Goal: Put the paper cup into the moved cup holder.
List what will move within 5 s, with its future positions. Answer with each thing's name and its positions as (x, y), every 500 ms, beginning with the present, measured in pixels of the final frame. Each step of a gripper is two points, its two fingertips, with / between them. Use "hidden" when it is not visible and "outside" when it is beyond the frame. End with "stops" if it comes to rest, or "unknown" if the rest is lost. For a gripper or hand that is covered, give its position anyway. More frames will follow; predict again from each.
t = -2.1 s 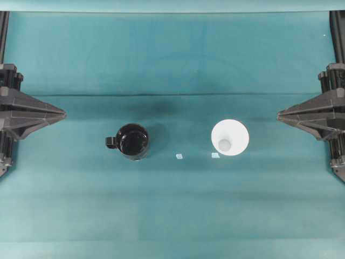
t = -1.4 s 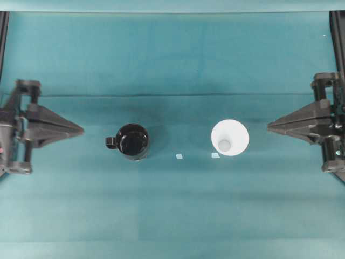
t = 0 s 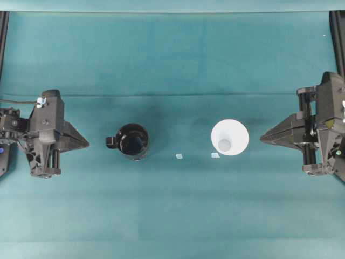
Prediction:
black cup holder with handle: (131, 142) (131, 142) (131, 142) (131, 142) (131, 142) (135, 141) (141, 140) (147, 139) (159, 141) (171, 143) (178, 145)
robot's left gripper: (89, 143)/(89, 145) (90, 128)/(90, 160) (98, 126)/(99, 156) (110, 127)/(112, 157) (113, 126)/(114, 156) (115, 133)/(116, 148) (116, 138)/(116, 146) (132, 135)/(132, 144) (156, 137)/(156, 145) (163, 139)/(163, 148) (162, 142)/(162, 150)

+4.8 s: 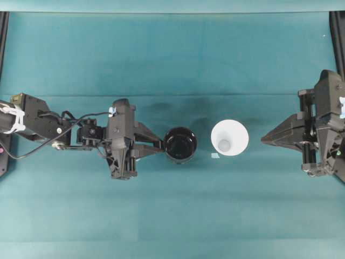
robot's left gripper: (163, 142)/(163, 150) (161, 143)/(161, 151) (160, 135)/(161, 161) (160, 134)/(161, 163) (144, 132)/(145, 162) (125, 127)/(125, 158) (121, 126)/(120, 158) (120, 127)/(120, 158) (118, 127)/(117, 159) stops
robot's right gripper: (266, 140)/(266, 139) (266, 140)/(266, 139) (266, 139)/(266, 139) (266, 140)/(266, 139) (267, 140)/(267, 139) (267, 139)/(267, 138) (266, 131)/(266, 126) (253, 141)/(265, 112) (232, 130)/(249, 106) (229, 134)/(245, 110) (227, 131)/(240, 114)

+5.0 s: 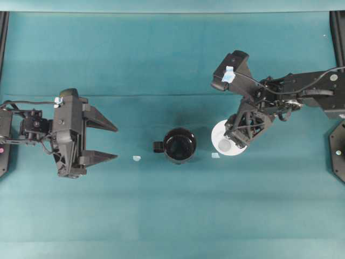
white paper cup: (230, 138) (230, 139) (222, 139) (199, 136) (181, 135) (180, 138) (179, 142) stops
robot's right gripper: (227, 131)/(240, 113) (233, 131)/(234, 129) (230, 123)/(231, 122) (196, 116)/(197, 115) (185, 123)/(186, 122) (184, 125)/(185, 124) (183, 130)/(184, 129) (183, 132)/(185, 129) (176, 143)/(191, 118) (175, 141)/(190, 117) (187, 140)/(200, 115)

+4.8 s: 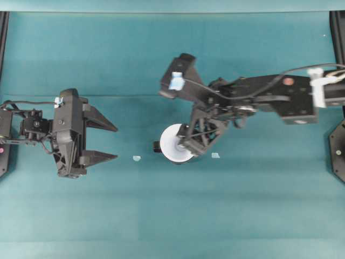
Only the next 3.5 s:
robot's right gripper: (180, 138)/(194, 114) (188, 140)/(200, 115) (208, 136)/(217, 109) (225, 132)/(231, 101) (228, 134)/(233, 103) stops

